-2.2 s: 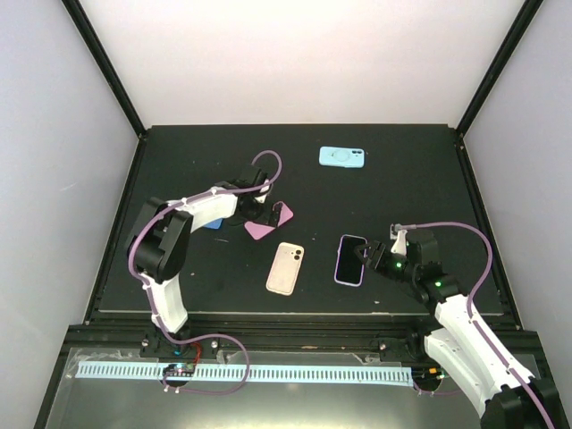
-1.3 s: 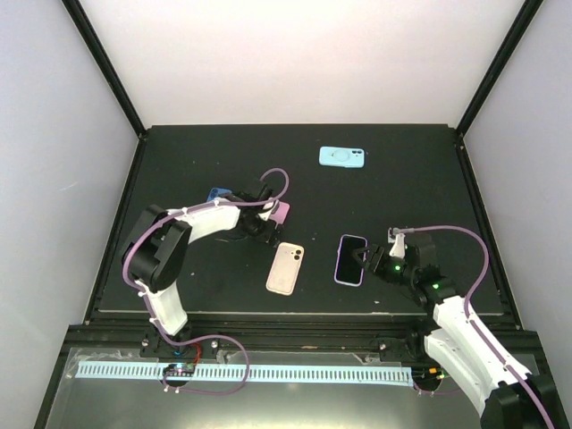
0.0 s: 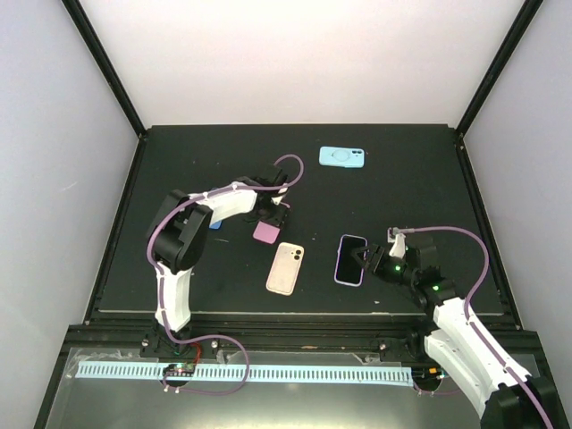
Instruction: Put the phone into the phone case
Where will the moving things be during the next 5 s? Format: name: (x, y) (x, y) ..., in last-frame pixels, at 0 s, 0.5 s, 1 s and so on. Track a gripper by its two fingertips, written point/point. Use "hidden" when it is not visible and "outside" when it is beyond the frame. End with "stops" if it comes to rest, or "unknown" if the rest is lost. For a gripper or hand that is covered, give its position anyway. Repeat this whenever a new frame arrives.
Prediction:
pink phone: (272, 223) (276, 231) (284, 244) (289, 247) (291, 244) (293, 245) (308, 250) (314, 255) (311, 258) (308, 262) (307, 263)
pale pink phone case: (285, 268) (285, 268) (285, 268) (285, 268) (285, 268) (285, 268) (285, 268) (288, 269) (295, 272) stops
left gripper: (288, 213)/(282, 228) (289, 222)/(284, 233) (294, 235)/(289, 240) (299, 237)/(293, 241) (299, 236)/(293, 241) (298, 238)/(292, 243) (291, 248)/(285, 253) (288, 262)/(283, 266) (292, 273)/(287, 275) (292, 271)/(288, 274) (291, 267)/(287, 270)
right gripper: (350, 251)/(356, 258) (341, 257)/(346, 264) (304, 258)/(310, 264) (288, 256)/(295, 261) (292, 259)/(298, 263) (296, 261)/(301, 265) (310, 266)/(313, 269) (317, 270)/(317, 272) (316, 271)/(313, 272) (308, 266)/(309, 271) (302, 263)/(306, 269)

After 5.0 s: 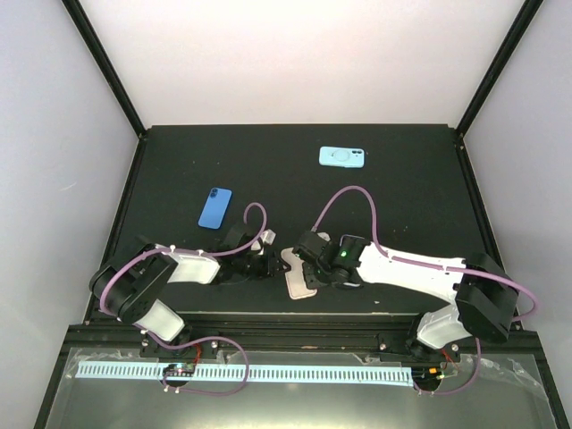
pink phone: (307, 263) (307, 265) (306, 266) (302, 268) (300, 271) (300, 272) (293, 270) (292, 268) (293, 267) (288, 266) (287, 268)
pale pink phone case: (299, 273) (299, 273) (300, 273) (300, 273) (300, 273) (300, 273) (293, 270) (292, 269) (293, 268) (289, 266) (287, 269)
left gripper: (291, 267)/(287, 270) (290, 266)/(287, 270) (287, 264)/(284, 268) (279, 261)/(276, 264) (277, 261)/(275, 264) (279, 264)/(277, 268) (280, 268)/(276, 271) (280, 268)/(277, 271) (281, 267)/(279, 269) (278, 267)/(275, 270) (276, 268)/(274, 271)

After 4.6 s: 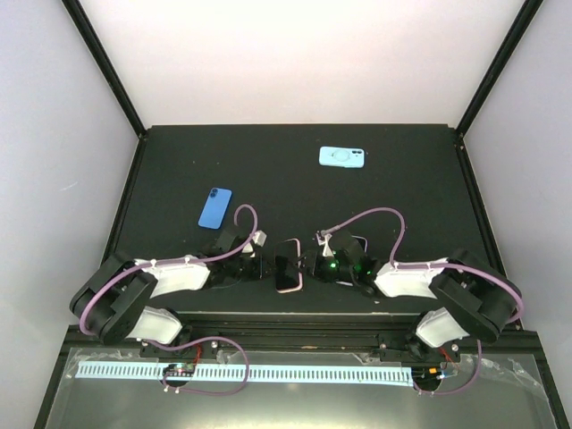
pink phone: (287, 265) (287, 268) (287, 268) (285, 266) (282, 266) (281, 267) (279, 255) (283, 262) stops
pale pink phone case: (288, 265) (287, 269) (287, 269) (285, 266) (283, 266) (282, 267) (279, 255) (283, 262) stops
left gripper: (277, 267)/(274, 270) (276, 268)/(273, 271) (276, 268)/(273, 271) (272, 267)/(270, 270) (270, 264)/(268, 267) (269, 258)/(266, 261) (266, 242)/(264, 245) (264, 242)/(262, 245) (268, 241)/(266, 243) stops
right gripper: (293, 263)/(299, 267) (293, 266)/(299, 270) (289, 262)/(297, 267) (287, 260)/(295, 265) (285, 263)/(293, 266) (285, 265)/(292, 268) (286, 256)/(290, 258) (291, 263)/(294, 265) stops

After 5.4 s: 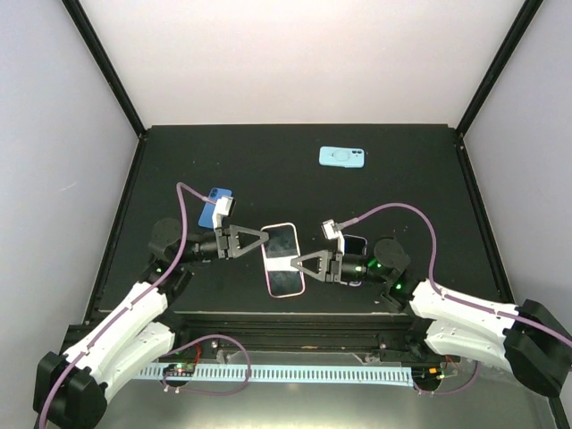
pink phone: (282, 260) (285, 239) (283, 233) (284, 234) (285, 238) (284, 239) (285, 238) (285, 235) (287, 229) (286, 220) (279, 220)
pale pink phone case: (282, 260) (285, 239) (283, 233) (284, 234) (285, 238) (284, 239) (285, 238) (285, 235) (287, 229) (286, 221) (279, 221)
left gripper: (269, 236)/(266, 239) (270, 244)/(268, 247) (271, 249)/(270, 251) (273, 252)/(271, 255) (274, 251)/(271, 254) (275, 250)/(272, 252) (275, 248)/(273, 251) (276, 245)/(273, 248) (279, 239)/(276, 242) (279, 225)/(275, 229) (271, 221)/(268, 226)
right gripper: (290, 261)/(294, 264) (291, 242)/(295, 245) (289, 236)/(293, 239) (290, 236)/(294, 240) (290, 241)/(295, 243) (288, 242)/(293, 245) (290, 250)/(295, 252) (295, 256)/(298, 259) (301, 253)/(304, 258) (318, 250)/(321, 255) (324, 250)/(328, 258)

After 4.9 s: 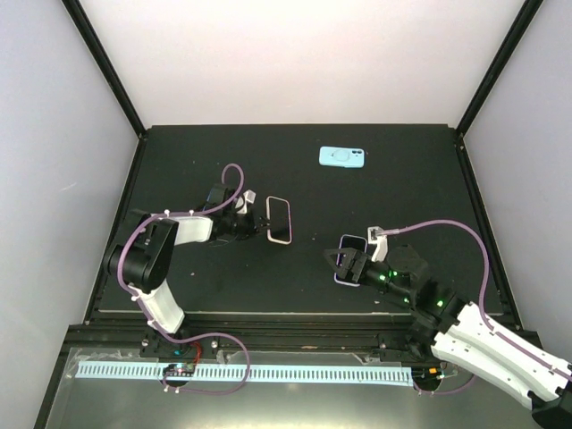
left gripper: (272, 223)/(268, 227) (268, 214)/(265, 222) (265, 214)/(263, 222) (264, 233)/(262, 237) (265, 241)/(263, 243) (265, 246)/(263, 248) (263, 244)/(262, 246) (262, 243)/(260, 245) stops
right gripper: (324, 252)/(327, 259) (327, 235)/(332, 247) (333, 207)/(336, 225) (350, 174)/(349, 189) (355, 164)/(357, 175) (357, 158)/(362, 165) (359, 161)/(363, 168) (361, 164)/(364, 170) (350, 156)/(356, 164) (351, 141)/(357, 149) (348, 145)/(355, 154)

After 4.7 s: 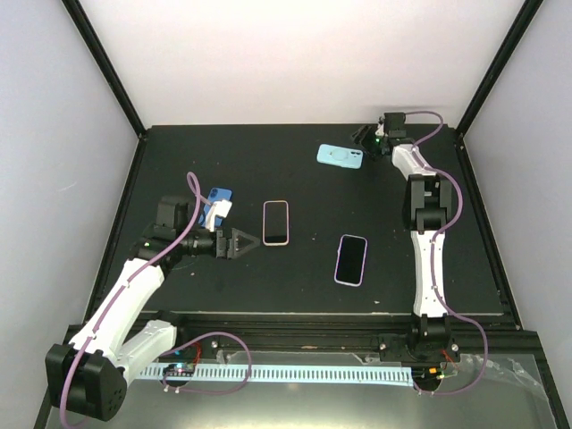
light blue phone case: (340, 156) (330, 158) (321, 161) (321, 162) (321, 175) (320, 190) (320, 190) (320, 190) (320, 190) (321, 193) (325, 201)
left gripper: (260, 240)/(258, 243) (260, 240)/(258, 243) (260, 240)/(258, 243) (259, 239)/(257, 242) (257, 236)/(255, 239) (256, 238)/(251, 246) (255, 242)/(249, 250) (248, 243)/(243, 251) (248, 244)/(243, 252) (252, 244)/(247, 252) (260, 248)/(254, 256)
right gripper: (351, 136)/(357, 144) (343, 151)/(350, 159) (329, 167)/(335, 172) (328, 170)/(333, 177) (332, 182)/(337, 187) (333, 199)/(338, 207) (326, 202)/(331, 215) (316, 193)/(322, 209) (315, 195)/(320, 211) (316, 199)/(321, 215) (323, 209)/(328, 226)

